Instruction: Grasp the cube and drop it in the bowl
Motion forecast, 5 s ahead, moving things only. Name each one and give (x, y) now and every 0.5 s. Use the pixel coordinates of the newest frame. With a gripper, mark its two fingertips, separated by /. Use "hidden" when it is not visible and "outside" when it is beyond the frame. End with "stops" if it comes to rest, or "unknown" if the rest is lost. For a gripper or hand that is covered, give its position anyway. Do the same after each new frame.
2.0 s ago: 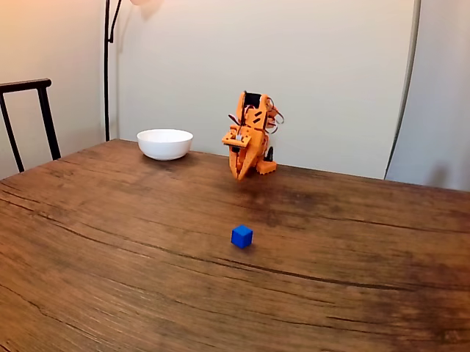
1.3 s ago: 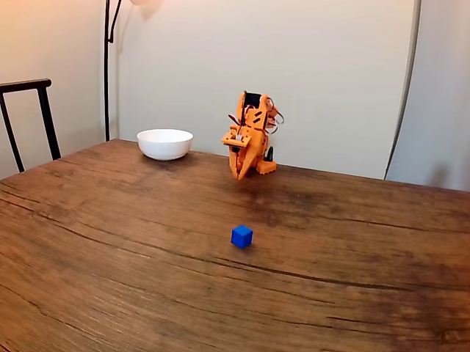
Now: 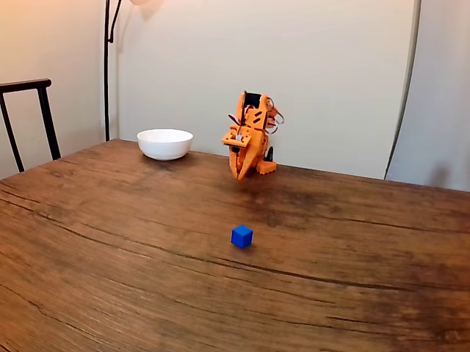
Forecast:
gripper: (238, 175)/(238, 175) (238, 175)/(238, 175) (240, 175)/(239, 175) (251, 136)/(250, 136) (265, 124)/(264, 124) (276, 142)/(276, 142) (281, 171)/(280, 171) (282, 201)/(280, 201) (277, 216)/(238, 210) (270, 212)/(234, 208) (264, 215)/(226, 212)

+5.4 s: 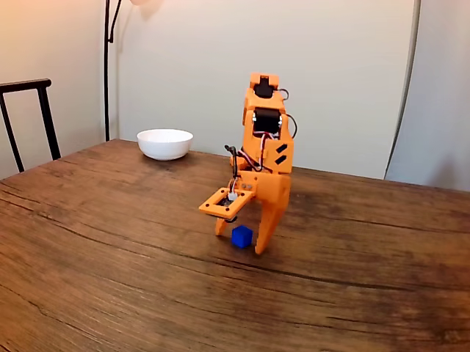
blue cube: (242, 236) (242, 236) (242, 236) (242, 236) (242, 237) (250, 240) (250, 240) (250, 241) (256, 241) (257, 242) (237, 202)
gripper: (260, 248)/(220, 247) (262, 240)/(222, 241) (262, 241)/(222, 243) (261, 251)/(220, 253) (258, 252)/(235, 253) (262, 247)/(233, 249) (262, 245)/(228, 245) (265, 248)/(229, 246) (268, 249)/(250, 248) (268, 249)/(256, 248) (248, 206)/(235, 204)

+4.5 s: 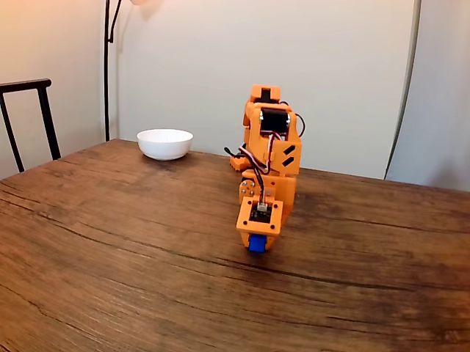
blue cube: (257, 242) (237, 202) (199, 177) (156, 129) (168, 110) (175, 103) (173, 119) (173, 143) hidden hidden hidden
gripper: (268, 249)/(256, 248) (248, 206)/(235, 204) (209, 187)/(198, 185) (154, 130)/(150, 130) (164, 106)/(164, 107) (170, 97)/(175, 99) (163, 113)/(168, 115) (166, 122)/(182, 128) (168, 118)/(175, 120) (185, 101)/(185, 101) (221, 109)/(220, 109)

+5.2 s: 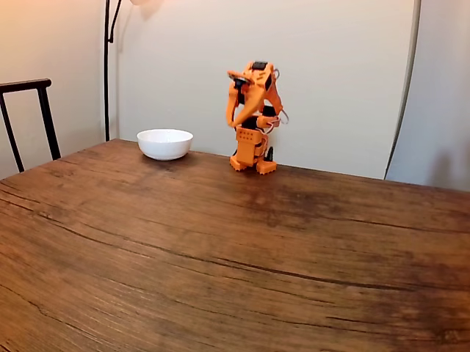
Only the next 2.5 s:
gripper: (231, 116)/(231, 116) (237, 162)/(237, 162) (237, 175)/(237, 175) stops

